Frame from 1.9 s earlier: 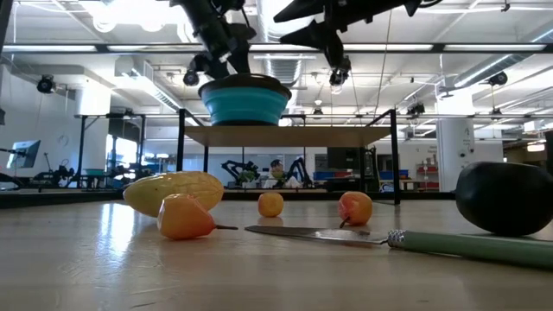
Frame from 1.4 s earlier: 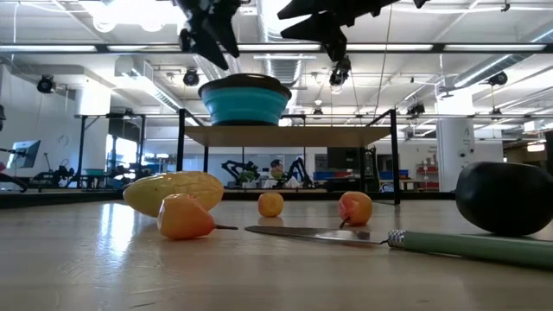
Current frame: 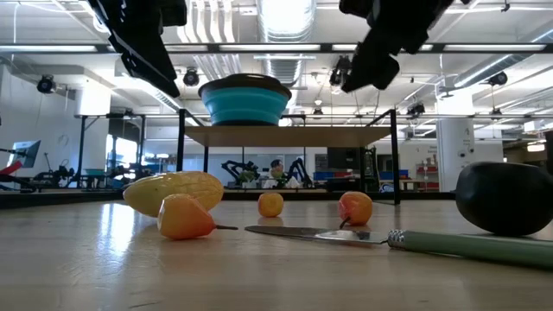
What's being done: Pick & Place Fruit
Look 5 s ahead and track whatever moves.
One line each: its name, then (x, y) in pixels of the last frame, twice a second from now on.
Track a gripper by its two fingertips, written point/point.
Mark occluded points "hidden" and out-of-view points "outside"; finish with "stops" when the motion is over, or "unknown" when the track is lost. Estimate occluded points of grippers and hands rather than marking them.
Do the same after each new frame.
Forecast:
small red-orange pear: (355, 209) (355, 209) (355, 209) (356, 209) (358, 209) (345, 189) (286, 104) (243, 54) (232, 34) (248, 51) hidden
robot's left gripper: (176, 94)/(174, 78) (178, 95)/(176, 80) (178, 95)/(177, 79) (178, 95)/(177, 80) (178, 95)/(177, 80) (178, 95)/(177, 80) (179, 90)/(179, 76) (179, 78)/(180, 65) (174, 81)/(176, 72) stops
robot's right gripper: (354, 68)/(344, 90) (369, 126)/(343, 142) (352, 194)/(323, 195) (365, 222)/(342, 219) (365, 223)/(352, 221) (356, 207)/(347, 207) (281, 107)/(279, 114) (237, 54)/(238, 62) (226, 36)/(230, 43) (239, 56)/(245, 61) (252, 74)/(258, 78)

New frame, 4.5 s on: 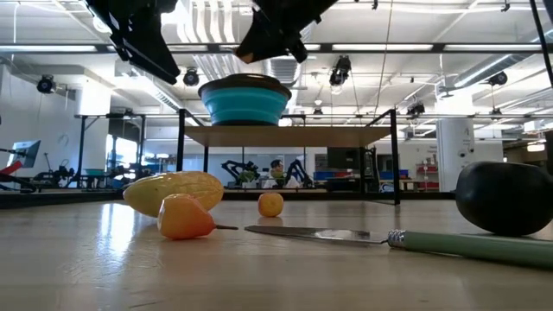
robot's left gripper: (174, 81)/(178, 74) (174, 81)/(178, 74) (174, 82)/(178, 73) (174, 82)/(178, 73) (173, 82)/(179, 73) (175, 75)/(180, 61) (167, 79)/(172, 61) (157, 88)/(163, 67) (165, 86)/(178, 63) (161, 110)/(187, 97) (150, 129)/(182, 118)
robot's right gripper: (239, 56)/(245, 61) (252, 74)/(258, 78) (250, 87)/(256, 91) (249, 86)/(257, 91) (247, 84)/(259, 92) (259, 39)/(267, 46) (275, 18)/(278, 21) (281, 34)/(281, 34) (304, 55)/(304, 55) (344, 43)/(344, 43) (356, 44)/(356, 44)

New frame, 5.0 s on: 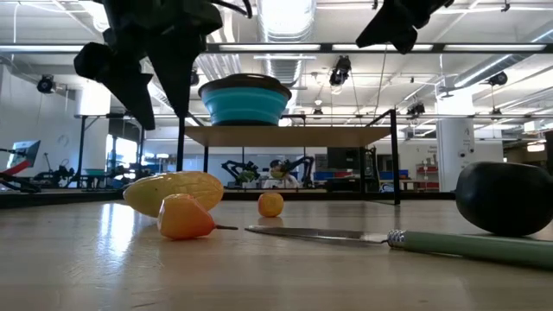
oblong yellow fruit: (174, 194) (174, 194) (173, 193) (173, 193) (168, 182) (159, 165) (151, 148) (166, 110) (197, 60) (222, 23) (219, 42)
robot's left gripper: (150, 129)/(182, 118) (141, 150)/(177, 144) (165, 157)/(200, 151) (169, 176)/(205, 174) (162, 190)/(198, 191) (130, 209)/(163, 216) (131, 199)/(153, 201) (177, 97)/(197, 82) (198, 43)/(214, 22) (226, 36)/(240, 21) (213, 57)/(228, 48)

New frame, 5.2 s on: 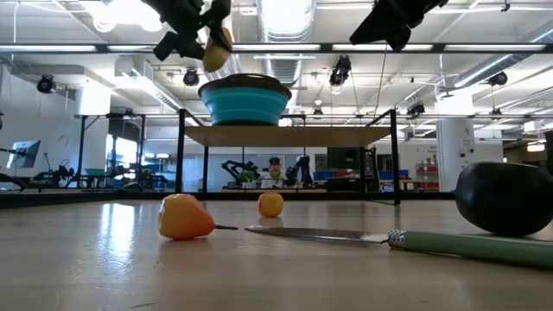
oblong yellow fruit: (218, 50) (232, 73) (233, 83) (233, 83) (233, 84) hidden hidden hidden hidden hidden hidden
robot's left gripper: (215, 61)/(229, 52) (227, 86)/(242, 78) (224, 95)/(241, 88) (223, 95)/(241, 89) (222, 96)/(241, 89) (219, 96)/(239, 91) (225, 76)/(244, 70) (227, 58)/(245, 49) (225, 36)/(241, 19) (198, 18)/outside (143, 51)/(139, 22)
robot's right gripper: (350, 42)/(350, 42) (350, 42)/(350, 42) (350, 42)/(350, 42) (350, 42)/(350, 42) (350, 42)/(350, 42) (350, 42)/(350, 42) (350, 42)/(350, 42) (351, 38)/(351, 38) (347, 9)/(347, 9) (324, 2)/(324, 2) (279, 36)/(279, 36)

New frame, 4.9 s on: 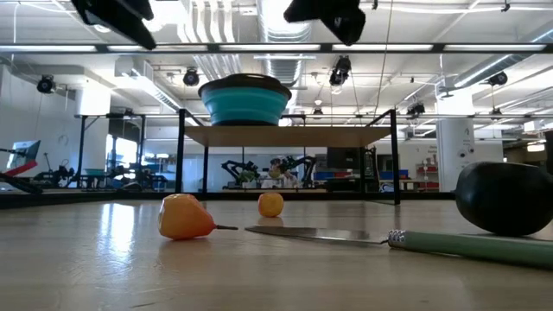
small yellow-orange pear: (270, 205) (270, 205) (270, 205) (270, 205) (270, 205) (275, 205) (277, 206) (272, 181) (257, 63) (250, 31) (258, 43)
robot's left gripper: (153, 46)/(153, 17) (108, 77)/(90, 55) (84, 121)/(56, 105) (78, 132)/(54, 120) (78, 133)/(54, 120) (77, 134)/(55, 121) (79, 133)/(58, 122) (79, 134)/(58, 122) (79, 134)/(58, 122) (80, 134)/(59, 123) (90, 136)/(75, 126)
robot's right gripper: (286, 19)/(286, 19) (274, 104)/(274, 104) (283, 141)/(283, 141) (277, 150)/(290, 155) (256, 173)/(268, 172) (260, 209)/(274, 203) (267, 213)/(275, 209) (263, 185)/(267, 185) (248, 63)/(252, 70) (239, 28)/(243, 36) (251, 42)/(255, 48)

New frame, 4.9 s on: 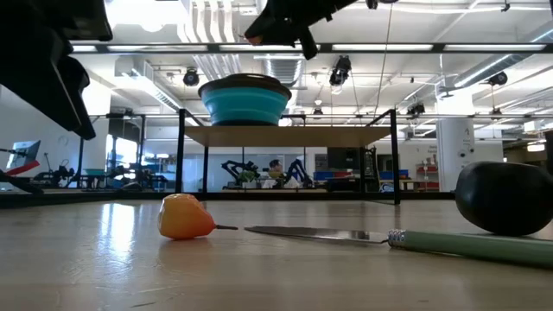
small yellow-orange pear: (257, 36) (261, 72) hidden hidden hidden hidden hidden hidden hidden hidden hidden
robot's left gripper: (88, 135)/(72, 126) (93, 136)/(80, 127) (97, 135)/(86, 127) (99, 134)/(89, 124) (139, 94)/(108, 70) (150, 101)/(117, 75) (167, 141)/(132, 120) (181, 190)/(150, 194) (184, 220)/(164, 233) (194, 215)/(182, 225) (197, 218)/(189, 228)
robot's right gripper: (248, 36)/(252, 41) (254, 72)/(259, 77) (255, 76)/(263, 82) (257, 60)/(268, 70) (291, 26)/(296, 35) (297, 18)/(299, 25) (297, 17)/(298, 21) (294, 5)/(296, 12) stops

